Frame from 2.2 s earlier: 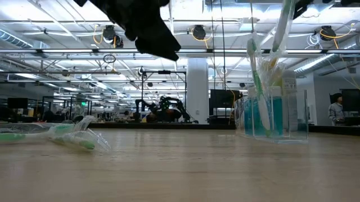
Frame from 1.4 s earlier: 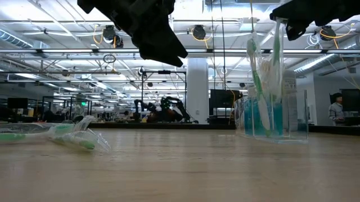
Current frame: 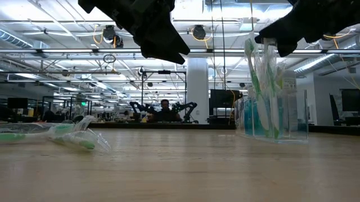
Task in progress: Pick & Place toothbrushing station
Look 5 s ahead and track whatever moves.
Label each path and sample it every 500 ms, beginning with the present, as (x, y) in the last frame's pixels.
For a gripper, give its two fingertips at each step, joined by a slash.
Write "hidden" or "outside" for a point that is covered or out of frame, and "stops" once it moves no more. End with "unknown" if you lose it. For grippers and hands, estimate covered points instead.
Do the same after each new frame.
wrapped green and white toothbrush: (14, 135) (14, 135) (14, 135) (14, 135) (14, 135) (14, 135) (14, 135) (17, 134) (44, 116) (122, 48) (182, 12)
robot's left gripper: (184, 62)/(189, 52) (184, 62)/(189, 52) (171, 75)/(172, 66) (71, 106)/(71, 90) outside outside outside outside outside (114, 63)/(115, 62) (185, 22)/(186, 21)
robot's right gripper: (260, 34)/(257, 39) outside/(249, 14) outside outside outside stops

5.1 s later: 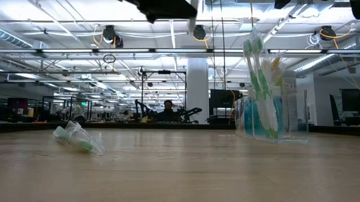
wrapped green and white toothbrush: (194, 4) (211, 26) stops
robot's left gripper: (195, 15)/(195, 15) (209, 52)/(209, 51) (210, 53)/(211, 53) (211, 52)/(212, 51) (211, 52)/(212, 51) (209, 56)/(210, 55) stops

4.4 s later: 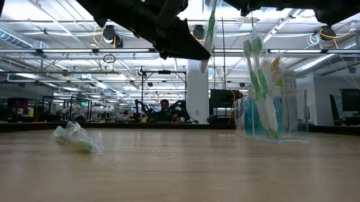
wrapped green and white toothbrush: (265, 86) (265, 86) (265, 86) (279, 94) (283, 97) stops
wrapped green and white toothbrush: (210, 28) (210, 28) (231, 20) (268, 24) (277, 42) (283, 64) (287, 77) (290, 86) stops
robot's left gripper: (208, 57)/(209, 56) (207, 58)/(209, 57) (198, 52)/(202, 44) (193, 57)/(198, 51) (187, 69)/(193, 61) (187, 69)/(193, 61) (187, 69)/(193, 61) (186, 69)/(193, 61) (186, 69)/(192, 62) (186, 71)/(192, 63) (176, 81)/(177, 70)
robot's right gripper: outside outside outside outside outside (269, 15)/(268, 16) (270, 37)/(270, 39) (273, 40)/(272, 42) (276, 26)/(269, 38) outside/(272, 6) outside

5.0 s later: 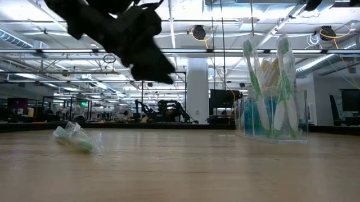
wrapped green and white toothbrush: (78, 139) (78, 139) (78, 139) (83, 138) (88, 137) (89, 137) (89, 137) (93, 136) (157, 74) (209, 12) (216, 17)
robot's left gripper: (176, 81)/(177, 70) (66, 113)/(76, 110) (7, 129)/(23, 134) (56, 137)/(70, 140) (126, 120)/(137, 117) (87, 100)/(89, 87) (51, 159)/(53, 163) (60, 154)/(61, 155) (133, 93)/(133, 93) (203, 28)/(203, 28) (215, 40)/(216, 39)
robot's right gripper: outside outside outside outside outside outside outside outside outside outside outside/(235, 2)

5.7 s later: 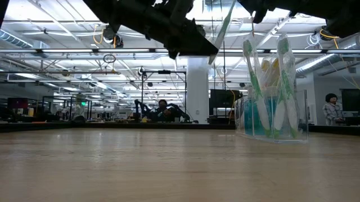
wrapped green and white toothbrush: (289, 86) (289, 86) (289, 86) (289, 86) (289, 86) (289, 86) (288, 86) (287, 87) (284, 89) stops
wrapped green and white toothbrush: (226, 24) (226, 24) (226, 24) (227, 23) (236, 14) (260, 12) (276, 39) (278, 64) (272, 82) (270, 90) (270, 87)
robot's left gripper: (216, 50)/(217, 50) (217, 52)/(218, 52) (217, 51)/(218, 51) (219, 47)/(221, 45) (218, 47)/(224, 36) (196, 33)/(199, 20) (194, 36)/(197, 24) stops
robot's right gripper: outside outside outside outside outside outside outside (253, 12)/(252, 14) (244, 38)/(244, 39) (243, 44)/(242, 46) (249, 22)/(243, 36)

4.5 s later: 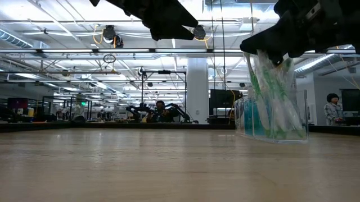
robot's left gripper: (194, 37)/(197, 25) (193, 38)/(196, 25) (190, 34)/(192, 21) (148, 22)/(143, 9) (122, 29)/(115, 17) (101, 49)/(94, 39) (99, 66)/(95, 57) (98, 66)/(93, 57) (97, 65)/(92, 57) (97, 67)/(92, 58) (97, 64)/(92, 55)
robot's right gripper: (243, 44)/(242, 46) (249, 22)/(243, 36) outside/(259, 14) outside/(269, 9) outside/(284, 6) outside/(293, 11) (303, 11)/(291, 23) (294, 28)/(285, 35) (291, 34)/(283, 41) (293, 42)/(283, 49) (293, 42)/(283, 49)

